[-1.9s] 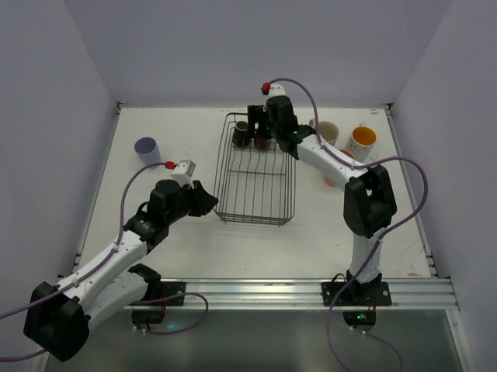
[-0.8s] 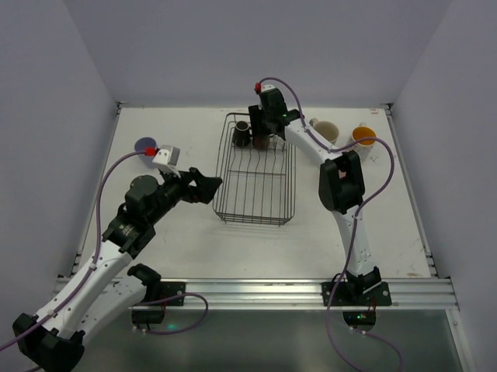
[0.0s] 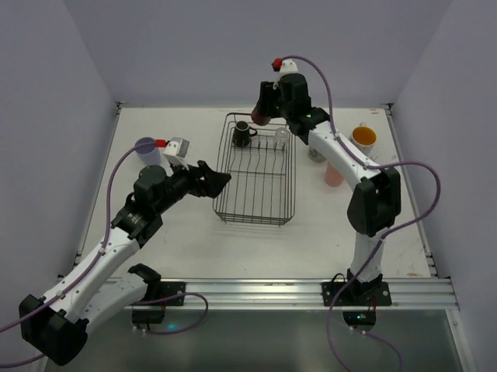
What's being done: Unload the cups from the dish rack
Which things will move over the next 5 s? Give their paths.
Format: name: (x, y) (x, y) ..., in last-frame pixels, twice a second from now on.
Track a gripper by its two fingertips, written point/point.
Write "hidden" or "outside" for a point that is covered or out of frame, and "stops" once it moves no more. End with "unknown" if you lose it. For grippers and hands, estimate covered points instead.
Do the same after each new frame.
reddish-brown mug: (261, 115) (252, 145) (244, 152) (232, 147) hidden (184, 153) (184, 157) (184, 157) (184, 157) hidden (184, 157)
robot's left gripper: (209, 171)/(230, 176) (230, 160)/(245, 166) (239, 155)/(247, 161) (239, 152)/(241, 153) (191, 130)/(195, 129) (190, 154)/(194, 154) (192, 160)/(196, 161) (185, 158)/(198, 158) (177, 131)/(204, 130) (193, 160)/(219, 166) (190, 170)/(215, 179)
robot's right gripper: (260, 104)/(274, 102) (260, 132)/(270, 132) (253, 144)/(256, 145) (245, 151)/(248, 154) (256, 162)/(266, 161) (260, 170)/(277, 167) (253, 163)/(274, 160) (240, 135)/(261, 130) (235, 122)/(255, 120) (235, 128)/(253, 128) (234, 124)/(253, 128)

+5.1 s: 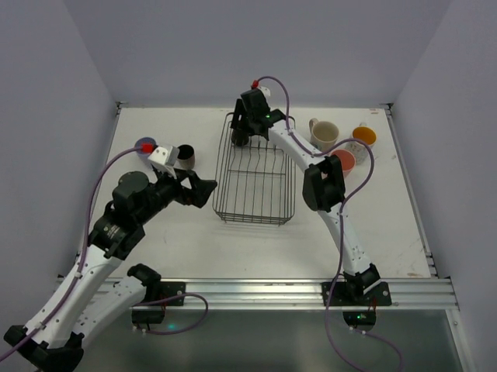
black mug: (241, 135) (241, 134) (244, 131) (246, 128) (245, 135) (238, 140) (228, 144) hidden (155, 193) (149, 191) (148, 191)
robot's left gripper: (192, 172)/(216, 182) (191, 174)/(215, 184) (199, 175)/(222, 184) (222, 164)/(243, 169) (231, 149)/(251, 151) (240, 139)/(247, 141) (221, 148)/(223, 149) (171, 184)/(173, 184) (160, 192)/(162, 191) (150, 187)/(164, 183) (151, 160)/(175, 154)
robot's right gripper: (235, 123)/(252, 127) (239, 123)/(252, 127) (244, 119)/(256, 123) (251, 121)/(261, 127) (254, 128)/(258, 133) (251, 134)/(250, 140) (247, 143)/(247, 154) (254, 152)/(263, 156) (256, 159)/(272, 159) (257, 151)/(277, 150) (266, 131)/(281, 130)

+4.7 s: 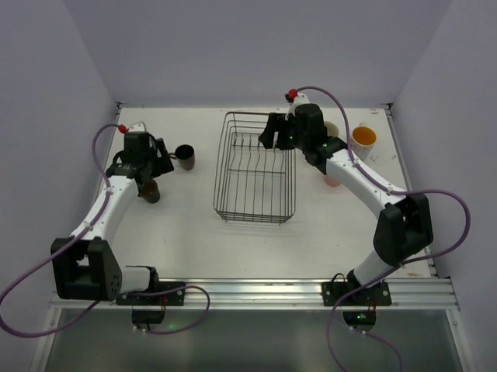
small clear glass: hidden hidden hidden hidden hidden hidden (251, 142) (241, 158) (229, 159) hidden (185, 199)
robot's left gripper: (145, 174)/(168, 166) (178, 165)/(203, 167) (194, 171)/(217, 181) (193, 170)/(217, 181) (193, 170)/(216, 180) (203, 170)/(225, 177) (226, 164)/(240, 168) (234, 163)/(243, 165) (236, 163)/(237, 163) (198, 179)/(199, 179) (189, 199)/(191, 199)
robot's right gripper: (262, 138)/(279, 137) (268, 128)/(283, 127) (272, 133)/(291, 130) (272, 130)/(291, 127) (272, 128)/(284, 127) (268, 104)/(282, 104) (254, 150)/(259, 154) (244, 153)/(246, 156) (238, 155)/(240, 161) (245, 166)/(255, 169) (265, 170)/(281, 166)

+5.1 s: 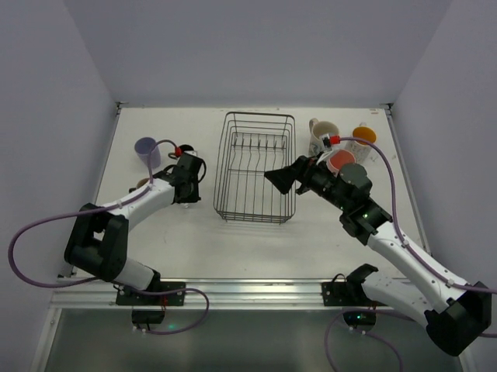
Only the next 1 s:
robot's left gripper: (189, 199)/(192, 199) (179, 181)/(201, 180) (158, 126)/(189, 128)
robot's right gripper: (267, 172)/(283, 168) (272, 171)/(291, 167) (324, 159)/(347, 153)

